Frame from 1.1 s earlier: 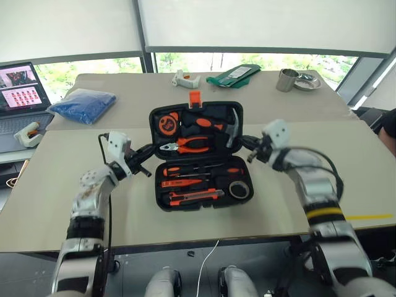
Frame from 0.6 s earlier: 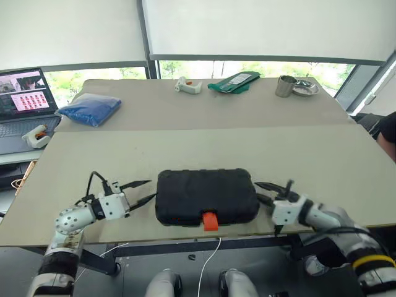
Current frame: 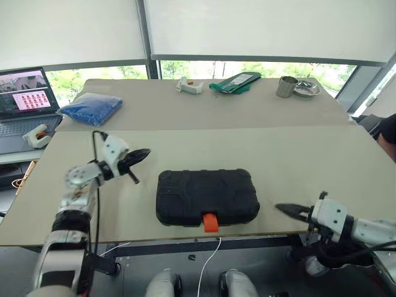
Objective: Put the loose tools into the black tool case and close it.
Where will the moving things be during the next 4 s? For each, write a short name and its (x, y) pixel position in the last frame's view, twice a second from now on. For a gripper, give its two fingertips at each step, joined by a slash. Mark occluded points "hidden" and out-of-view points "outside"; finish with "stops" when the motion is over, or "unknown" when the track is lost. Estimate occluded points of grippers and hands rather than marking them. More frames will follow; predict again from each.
black tool case with orange latch: (207, 197) (205, 189) (200, 178) (198, 174) (198, 175) (197, 176) stops
left gripper: (150, 150)/(150, 152) (161, 159)/(162, 161) (163, 168)/(163, 171) (178, 162)/(179, 165) (208, 156)/(208, 158) (212, 169)/(212, 172) (211, 169)/(211, 172) stops
right gripper: (275, 205)/(275, 207) (249, 200)/(248, 202) (234, 181)/(233, 183) (241, 173)/(240, 175) (244, 178)/(243, 180) (233, 182)/(232, 183) (223, 194)/(222, 196) (216, 192)/(215, 194) (217, 190)/(216, 192)

